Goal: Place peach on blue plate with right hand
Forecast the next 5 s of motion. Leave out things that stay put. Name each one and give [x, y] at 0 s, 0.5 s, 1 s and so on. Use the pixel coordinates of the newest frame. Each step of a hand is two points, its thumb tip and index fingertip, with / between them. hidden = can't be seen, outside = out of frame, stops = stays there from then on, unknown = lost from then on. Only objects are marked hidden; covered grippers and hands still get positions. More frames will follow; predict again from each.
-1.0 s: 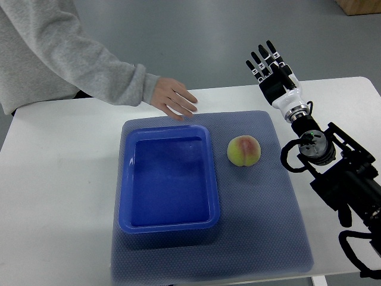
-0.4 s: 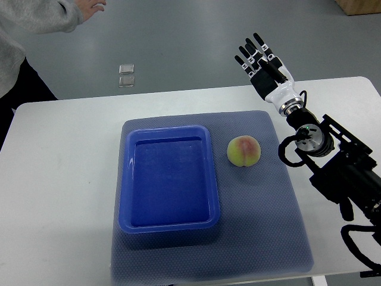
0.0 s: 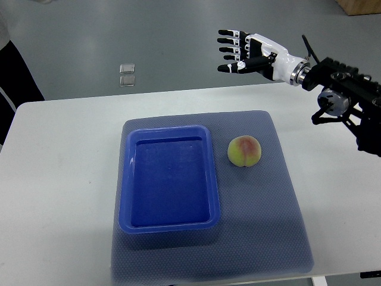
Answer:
yellow-red peach: [244, 151] [244, 151] [244, 151] [244, 151] [244, 151] [247, 126] [253, 58] [181, 104] [164, 157] [170, 175] [173, 174]
right robot hand: [218, 69]/[219, 32] [248, 125]/[220, 95] [255, 143]/[225, 118] [254, 159]/[227, 134] [251, 166]/[225, 140] [251, 142]/[229, 120] [257, 76]/[232, 50] [186, 121]/[162, 98] [169, 172]/[147, 151] [176, 187]/[151, 165] [179, 184]/[149, 157]

